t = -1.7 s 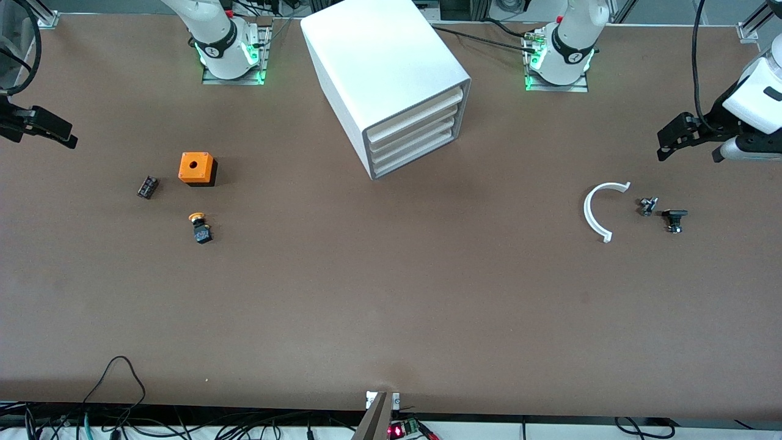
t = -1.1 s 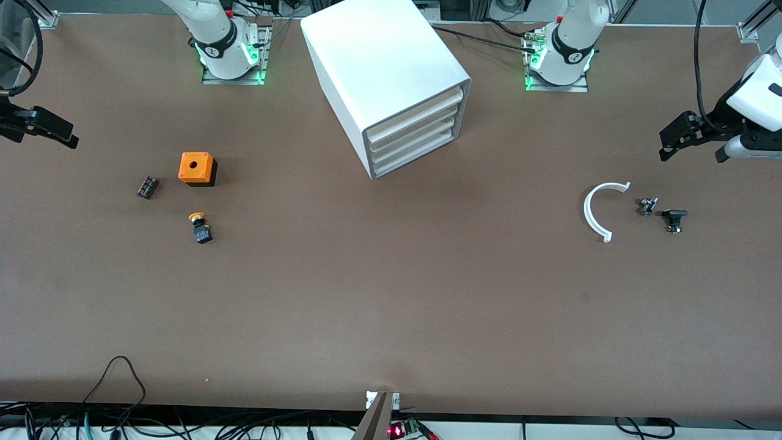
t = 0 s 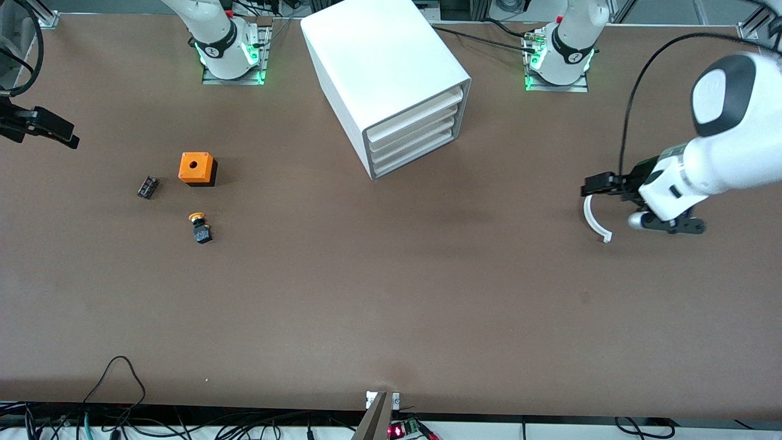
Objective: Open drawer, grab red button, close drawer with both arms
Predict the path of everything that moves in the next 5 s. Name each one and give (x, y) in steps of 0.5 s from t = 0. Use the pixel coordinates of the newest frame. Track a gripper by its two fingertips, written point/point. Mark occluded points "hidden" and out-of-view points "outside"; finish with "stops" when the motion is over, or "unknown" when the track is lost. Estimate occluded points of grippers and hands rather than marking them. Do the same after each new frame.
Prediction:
white drawer: (401, 89) (401, 89) (401, 89) (404, 96) (407, 102) (412, 114) (426, 141) (431, 152) stops
red button with black body: hidden hidden hidden hidden hidden (409, 134) (422, 156) (426, 164) stops
robot's left gripper: (584, 191)/(621, 196) (512, 183)/(536, 192) (446, 147)/(459, 160) (423, 117)/(436, 130) (420, 113)/(425, 118) (443, 148)/(444, 149) (466, 177)/(474, 186) (550, 171)/(577, 190) (651, 146)/(699, 161) (678, 138)/(731, 150) (677, 141)/(731, 138)
robot's right gripper: (24, 138)/(74, 144) (24, 138)/(74, 144) (24, 138)/(75, 144) (25, 138)/(76, 144) (26, 139)/(77, 144) (26, 140)/(76, 145) (26, 146)/(76, 151) (67, 159)/(116, 159) (187, 177)/(227, 167) (289, 185)/(326, 166) (363, 187)/(395, 161)

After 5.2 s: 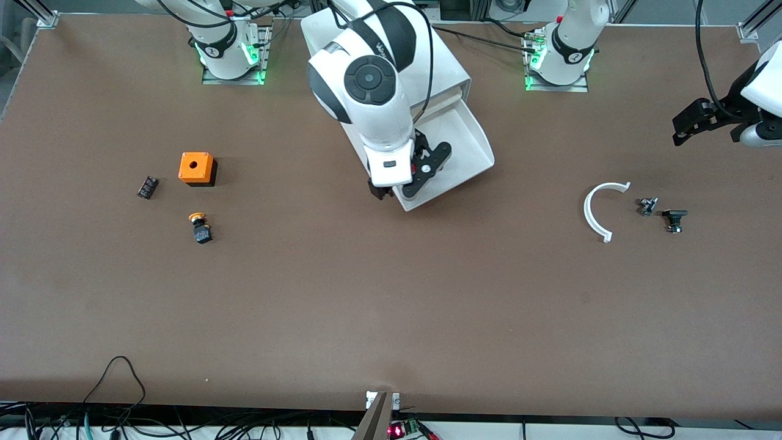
red button with black body: (426, 164) hidden (426, 164) (426, 164) (426, 164) (426, 164) (426, 164) (429, 165) (395, 186) (358, 204) (315, 222)
robot's left gripper: (677, 141)/(730, 138) (672, 142)/(725, 139) (672, 143)/(725, 141) (670, 145)/(722, 142) (669, 145)/(722, 143) (669, 145)/(722, 143) (656, 150)/(707, 148) (639, 175)/(687, 173) (557, 217)/(597, 211) (476, 220)/(510, 211) (453, 198)/(485, 189)
robot's right gripper: (389, 194)/(415, 165) (417, 181)/(431, 148) (418, 186)/(426, 152) (422, 183)/(428, 150) (428, 176)/(430, 148) (428, 172)/(430, 153) (429, 170)/(430, 155) (435, 172)/(435, 157) (404, 196)/(410, 180) (343, 224)/(358, 214) (297, 233)/(314, 230)

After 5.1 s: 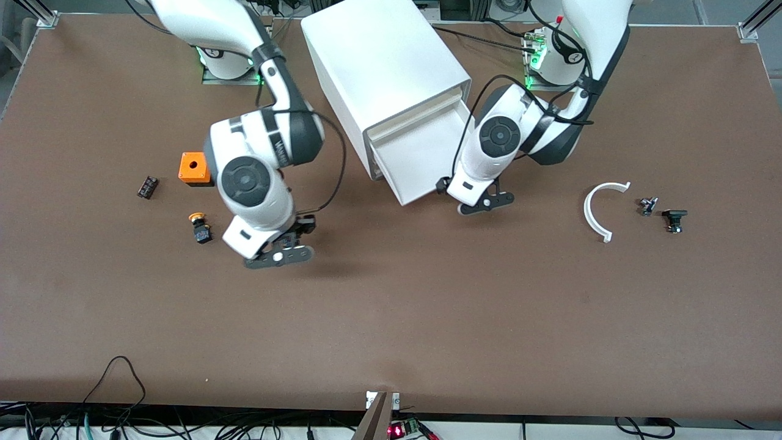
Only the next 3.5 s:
white drawer: (428, 145) (410, 109) (401, 90) stops
red button with black body: (297, 229) (255, 237) (255, 222) (254, 217) stops
robot's left gripper: (447, 191)/(479, 183) (427, 157)/(459, 153) (421, 143)/(453, 142) (420, 140)/(452, 139) (448, 174)/(481, 167) (525, 215)/(559, 205) (623, 168)/(667, 162) (641, 157)/(689, 154)
robot's right gripper: (280, 237)/(297, 235) (242, 243)/(258, 244) (246, 227)/(261, 228) (244, 217)/(258, 218) (241, 214)/(269, 219) (216, 214)/(252, 222) (139, 215)/(177, 228) (54, 198)/(95, 208)

